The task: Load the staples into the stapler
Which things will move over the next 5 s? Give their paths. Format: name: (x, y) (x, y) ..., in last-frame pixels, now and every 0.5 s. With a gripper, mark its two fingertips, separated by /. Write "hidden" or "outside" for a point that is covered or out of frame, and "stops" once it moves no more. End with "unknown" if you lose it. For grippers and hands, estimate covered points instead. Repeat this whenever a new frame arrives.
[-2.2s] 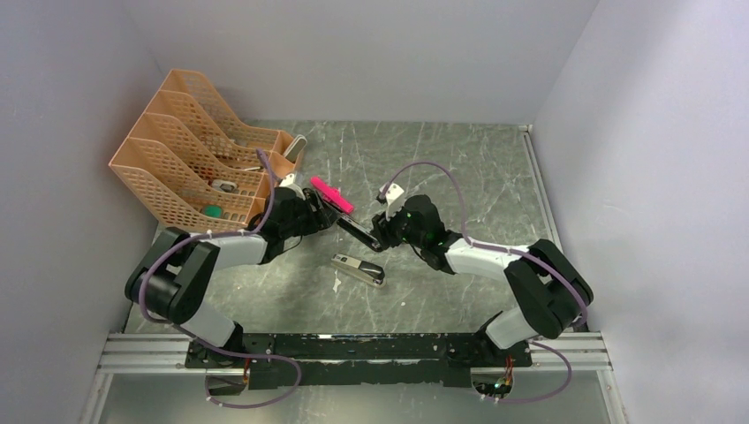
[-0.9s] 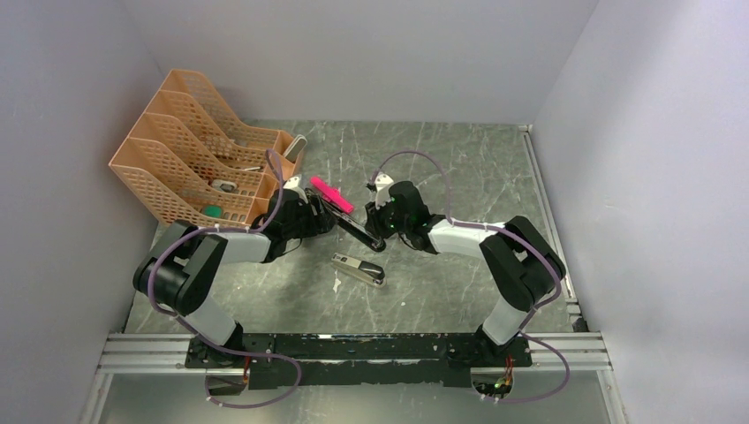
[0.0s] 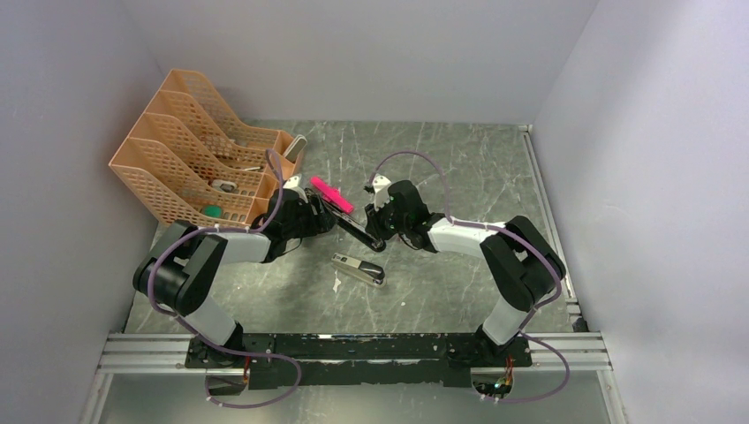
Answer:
robot's right gripper: (366, 229)/(370, 226) (366, 229)/(369, 226) (367, 229)/(370, 227) (367, 225)/(369, 224) (372, 217)/(374, 217) (383, 209)/(384, 208) (379, 211)/(381, 209) (372, 217)/(377, 213) (366, 213)/(374, 207) (357, 219)/(365, 212) (358, 220)/(366, 213)

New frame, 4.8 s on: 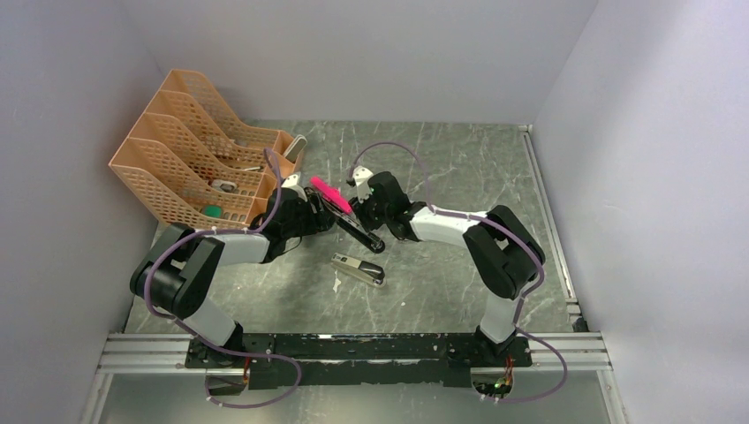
robot's right gripper: (357, 220)/(365, 213) (359, 222)/(367, 215) (364, 227)/(371, 220) (368, 230)/(375, 223) (356, 222)/(363, 215) (356, 224)/(363, 218) (363, 229)/(370, 222) (367, 232)/(374, 225) (375, 218)/(384, 211) stops

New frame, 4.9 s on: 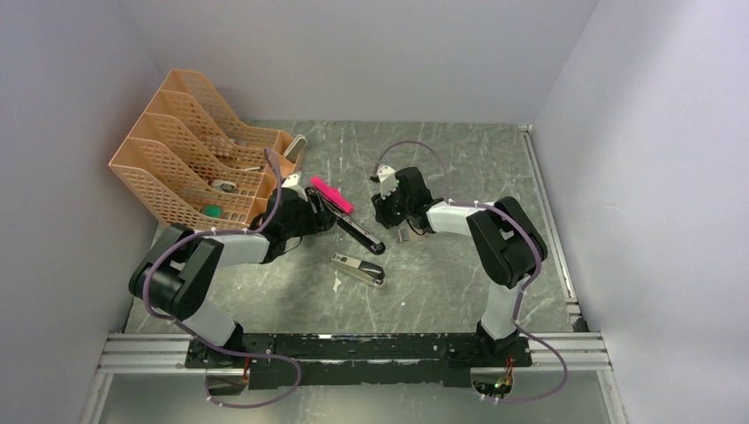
robot's right gripper: (376, 219)/(383, 213) (378, 218)/(380, 216) (375, 214)/(379, 212) (374, 216)/(379, 213) (374, 217)/(380, 213) (377, 216)/(379, 214) (375, 207)/(377, 205) (361, 225)/(363, 223) (362, 230)/(364, 228) stops

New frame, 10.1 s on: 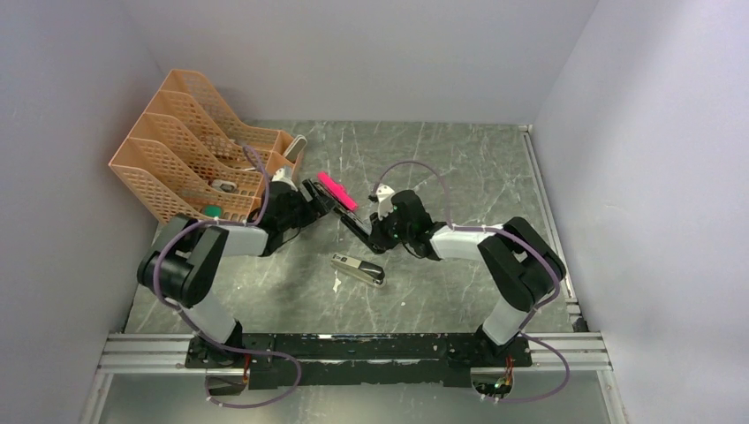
black stapler: (348, 218) (347, 216) (347, 215) (353, 219) (361, 226) (364, 227) (364, 230) stops
robot's left gripper: (319, 213)/(336, 202) (333, 212)/(345, 201) (337, 207)/(342, 203) (342, 205)/(351, 207) (341, 215)/(358, 222) (342, 228)/(361, 236) (318, 219)/(341, 223) (313, 221)/(336, 223) (316, 222)/(339, 226) (327, 221)/(350, 231) (336, 229)/(355, 248)
robot's right gripper: (371, 238)/(374, 235) (367, 238)/(369, 236) (366, 237)/(369, 235) (366, 237)/(369, 235) (366, 237)/(368, 234) (365, 232)/(368, 229) (365, 235)/(372, 228) (368, 237)/(376, 228) (378, 245)/(388, 235) (379, 246)/(389, 235) (384, 257)/(394, 248)

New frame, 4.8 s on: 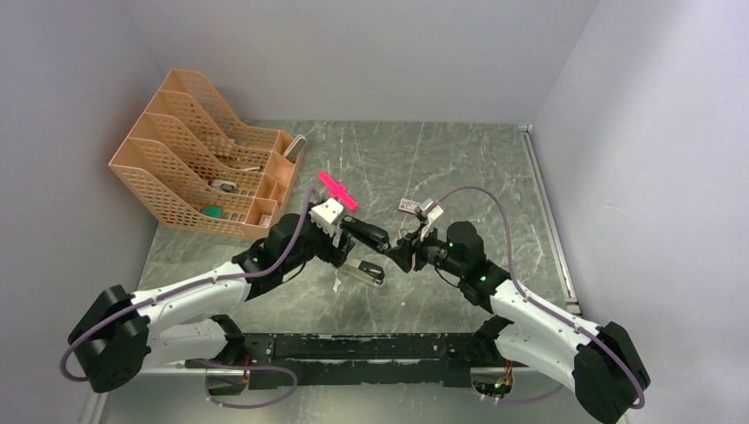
beige and black stapler: (358, 269) (358, 269) (358, 269) (358, 269) (358, 269) (377, 270) (405, 264) (415, 260) stops
robot's left gripper: (332, 223)/(354, 242) (352, 240)/(360, 265) (343, 242)/(342, 267) (343, 252)/(340, 271) (343, 255)/(341, 271) (358, 266)/(357, 274) (393, 271)/(397, 277) (404, 270)/(409, 274) stops
robot's right gripper: (386, 251)/(396, 242) (382, 261)/(392, 252) (389, 260)/(399, 251) (390, 260)/(400, 251) (389, 262)/(399, 253) (401, 250)/(413, 247) (420, 246)/(429, 253) (423, 258)/(431, 269) (426, 249)/(433, 262) stops

